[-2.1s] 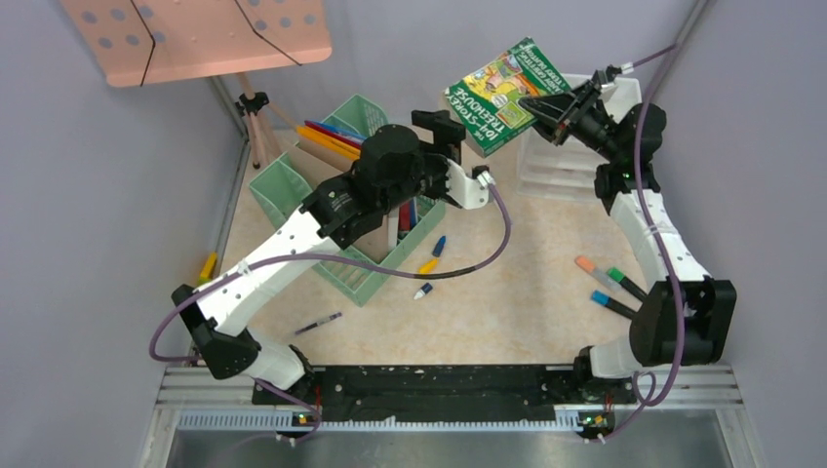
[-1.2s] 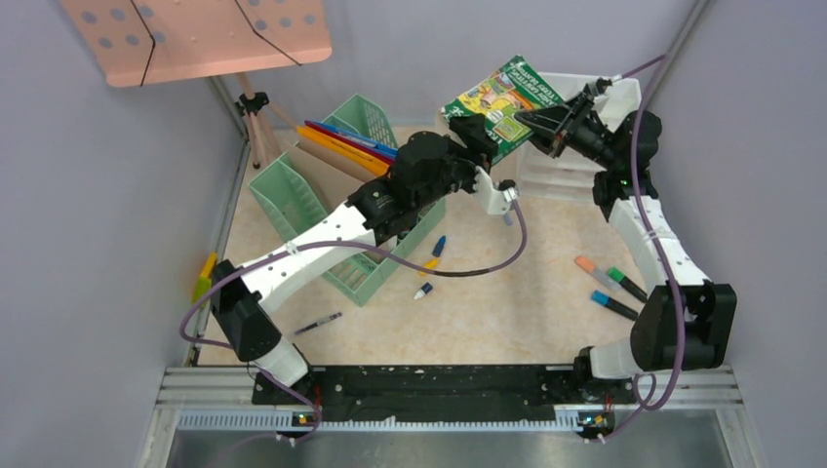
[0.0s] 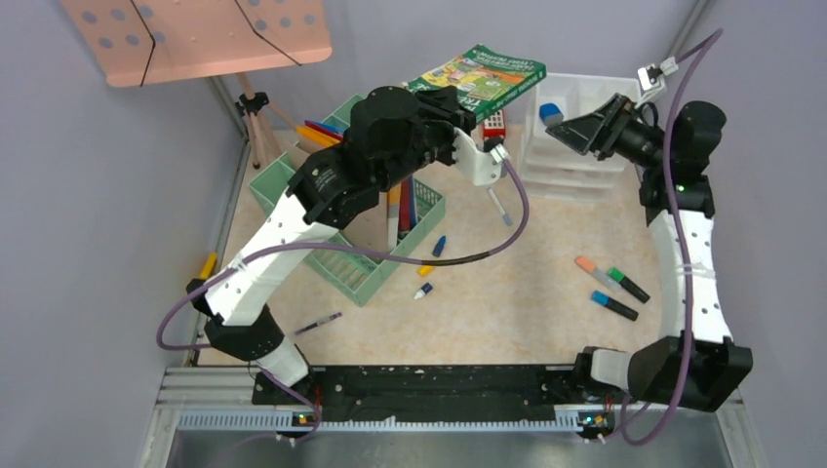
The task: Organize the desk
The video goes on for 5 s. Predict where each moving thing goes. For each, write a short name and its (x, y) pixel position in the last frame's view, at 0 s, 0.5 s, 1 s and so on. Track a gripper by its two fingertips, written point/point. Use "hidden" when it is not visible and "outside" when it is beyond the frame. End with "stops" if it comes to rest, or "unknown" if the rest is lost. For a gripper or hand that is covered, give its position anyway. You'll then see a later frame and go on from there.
green paperback book: (476, 88) (487, 190) (468, 245) (452, 251) (447, 247) (448, 227) (450, 171) (455, 127) (456, 128) (457, 133) (459, 147)
robot's left gripper: (454, 92)/(454, 104) (460, 190)/(458, 203) (435, 230)/(435, 242) (432, 241)/(431, 252) (429, 237)/(429, 247) (413, 191)/(423, 229) (355, 147)/(382, 179) (395, 138)/(410, 151) (420, 118)/(424, 130) (435, 122)/(436, 130) (446, 143)/(448, 148)
robot's right gripper: (549, 126)/(561, 128) (557, 168)/(578, 132) (516, 236)/(520, 198) (478, 253)/(476, 217) (459, 249)/(457, 241) (454, 229)/(454, 223) (462, 171)/(462, 166) (472, 127)/(472, 125) (473, 129)/(472, 128) (472, 136)/(471, 135) (461, 164)/(461, 158)

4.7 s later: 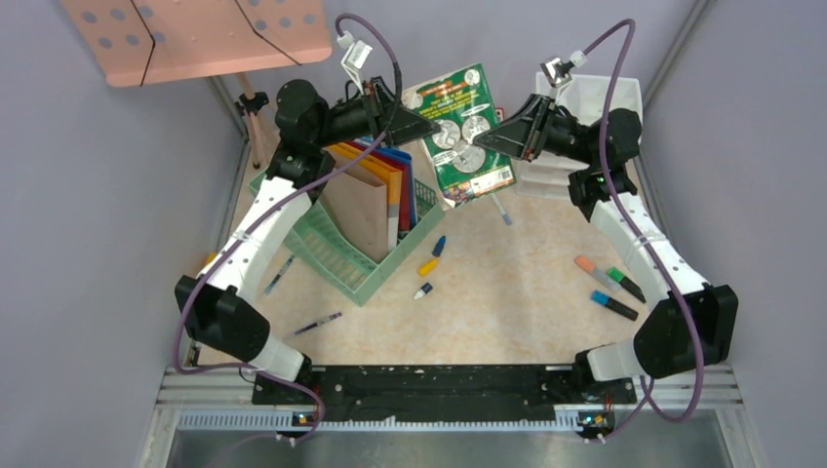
green paperback book: (459, 136) (460, 155) (461, 174) (462, 185) (466, 175) (434, 185) (391, 199) (380, 194) (378, 181) (376, 169) (372, 165)
mint green file organizer: (348, 200) (348, 200) (348, 200) (348, 200) (348, 200) (348, 200) (348, 200) (359, 193) (380, 188) (397, 184) (397, 184)
tan folder: (346, 200) (346, 200) (346, 200) (346, 200) (346, 200) (346, 200) (346, 200) (356, 193) (379, 188) (395, 184) (395, 184)
orange folder: (358, 178) (358, 178) (358, 178) (358, 178) (358, 178) (358, 178) (358, 178) (368, 174) (391, 166) (408, 160) (408, 160)
red folder: (368, 173) (368, 173) (368, 173) (368, 173) (368, 173) (368, 173) (368, 173) (378, 167) (402, 159) (420, 153) (420, 153)
blue folder: (373, 165) (373, 165) (373, 165) (373, 165) (373, 165) (373, 165) (373, 165) (383, 159) (407, 152) (425, 146) (425, 146)
robot's left gripper: (439, 124)/(440, 126) (447, 158)/(449, 163) (445, 165)/(446, 170) (439, 155)/(445, 172) (299, 128)/(339, 144) (226, 161)/(266, 166) (250, 179)/(269, 184) (276, 177)/(276, 177) (303, 158)/(304, 159) (313, 141)/(325, 148) (292, 136)/(317, 148)
robot's right gripper: (472, 139)/(471, 137) (455, 177)/(455, 172) (461, 188)/(461, 180) (462, 191)/(461, 187) (469, 179)/(469, 175) (434, 188)/(434, 182) (396, 206)/(396, 201) (385, 202)/(386, 197) (387, 186)/(390, 181) (379, 176)/(384, 170) (376, 173)/(381, 168)

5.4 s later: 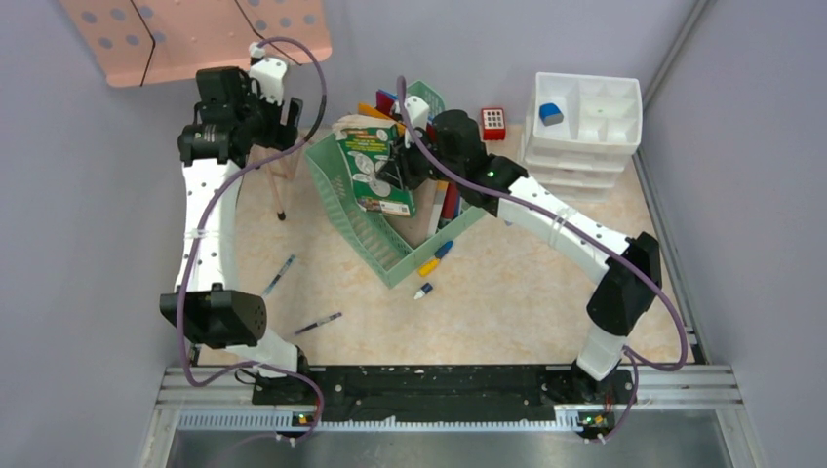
green paperback book: (373, 165) (368, 173) (365, 177) (364, 176) (363, 180) (363, 186) (365, 194) (367, 203) (368, 208) (369, 215) (372, 223)
robot's left gripper: (262, 122)/(296, 134) (231, 104)/(274, 113) (225, 108)/(270, 116) (225, 111)/(269, 119) (217, 113)/(263, 121) (218, 119)/(264, 127) (218, 121)/(264, 130) (220, 124)/(265, 133) (223, 130)/(268, 139) (221, 129)/(267, 137) (227, 135)/(272, 144)
robot's right gripper: (376, 175)/(381, 170) (359, 184)/(365, 178) (367, 186)/(373, 180) (360, 175)/(366, 168) (355, 179)/(362, 172) (353, 189)/(359, 183) (355, 189)/(361, 184) (367, 215)/(373, 210) (359, 209)/(365, 205) (363, 218)/(369, 213) (369, 242)/(388, 228)

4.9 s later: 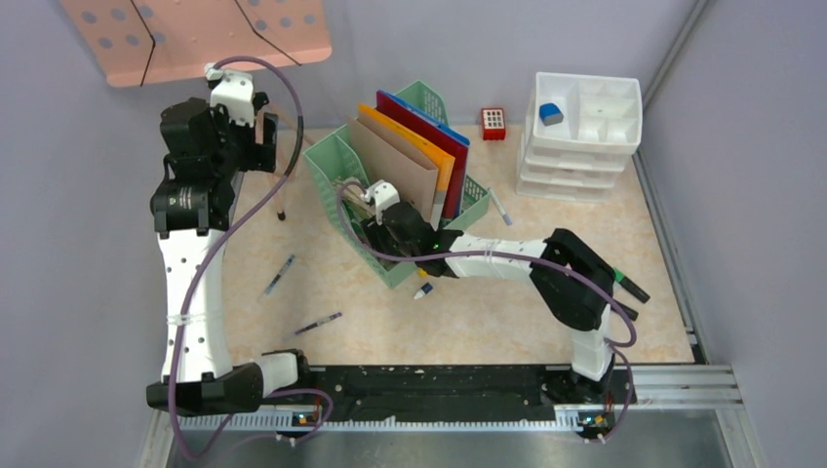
green paperback book: (372, 222) (372, 223) (371, 225) (367, 223) (357, 220) (345, 212) (345, 211) (343, 207) (341, 197) (344, 182) (345, 179)
mint green file organizer: (397, 184) (397, 184) (397, 184) (395, 185) (390, 184) (386, 182) (386, 182) (386, 182) (387, 175) (392, 166) (394, 165)
tan folder: (395, 169) (395, 169) (394, 171) (389, 177) (383, 179) (373, 178) (372, 178) (372, 176) (371, 170) (379, 161) (380, 158)
orange folder: (408, 160) (408, 160) (408, 160) (406, 162) (400, 166) (393, 168) (393, 168) (393, 167) (393, 162) (394, 155) (393, 153)
robot's left gripper: (225, 133)/(270, 142) (258, 169)/(299, 173) (299, 174)/(335, 174) (306, 179)/(330, 180) (298, 155)/(318, 156) (268, 137)/(308, 139) (279, 194)/(319, 210) (335, 251)/(356, 281) (321, 231)/(343, 259) (311, 203)/(336, 228) (296, 204)/(329, 223)
robot's right gripper: (369, 239)/(388, 225) (366, 234)/(387, 215) (387, 238)/(403, 210) (417, 235)/(430, 207) (439, 230)/(455, 204) (472, 221)/(493, 203) (473, 226)/(493, 211) (474, 224)/(493, 213) (473, 223)/(492, 212) (480, 221)/(499, 210) (492, 225)/(513, 212)

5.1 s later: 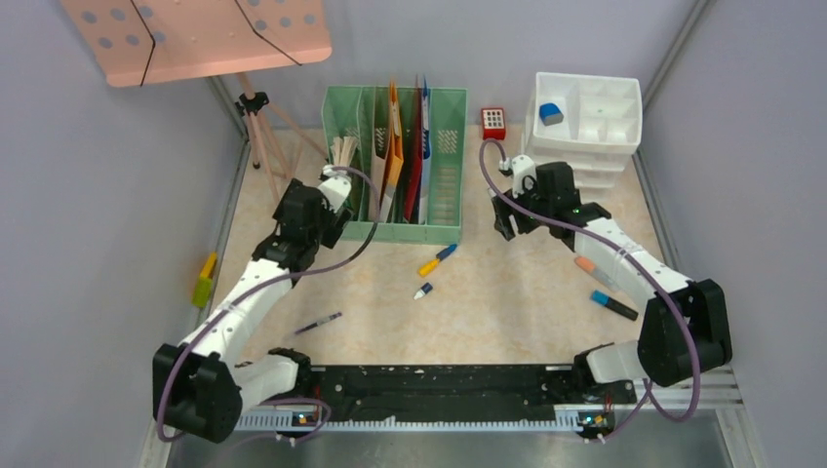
white drawer unit: (579, 134) (579, 134) (579, 134) (579, 134) (579, 134) (579, 134) (578, 134) (576, 136) (572, 142) (566, 153) (563, 161)
blue eraser block: (550, 114) (550, 114) (550, 114) (550, 114) (550, 114) (550, 114) (548, 114) (546, 115) (542, 121) (536, 134) (533, 143)
robot's left gripper: (292, 207)/(327, 224) (284, 209)/(324, 224) (291, 198)/(331, 216) (296, 198)/(335, 217) (299, 198)/(337, 218) (299, 198)/(337, 218) (302, 192)/(340, 213) (304, 194)/(341, 216) stops
robot's right gripper: (497, 225)/(519, 211) (538, 199)/(572, 186) (570, 155)/(612, 147) (586, 131)/(612, 130) (598, 125)/(615, 125) (599, 130)/(603, 130) (601, 130)/(602, 130) (599, 132)/(600, 132) (595, 136)/(596, 136) (587, 152)/(587, 152) (585, 161)/(586, 161)

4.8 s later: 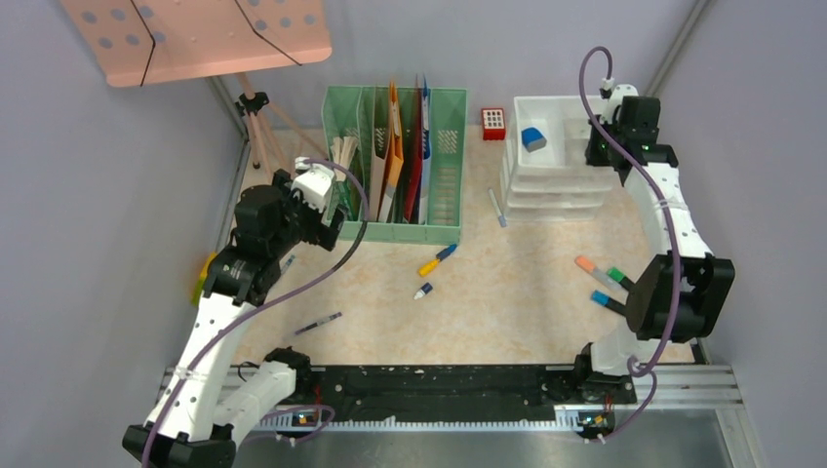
robot's left gripper: (305, 196)/(342, 218) (308, 197)/(345, 220) (310, 197)/(346, 220) (312, 199)/(348, 221) (358, 169)/(390, 203) (438, 150)/(467, 181) (459, 142)/(491, 168) (466, 146)/(499, 168) (466, 149)/(498, 171) stops
robot's right gripper: (586, 153)/(587, 153) (589, 164)/(589, 164) (594, 168)/(595, 168) (585, 159)/(614, 158) (563, 195)/(594, 196) (553, 221)/(569, 230) (561, 195)/(570, 204) (560, 194)/(567, 204) (560, 191)/(565, 202) (562, 188)/(566, 198) (566, 185)/(567, 194)

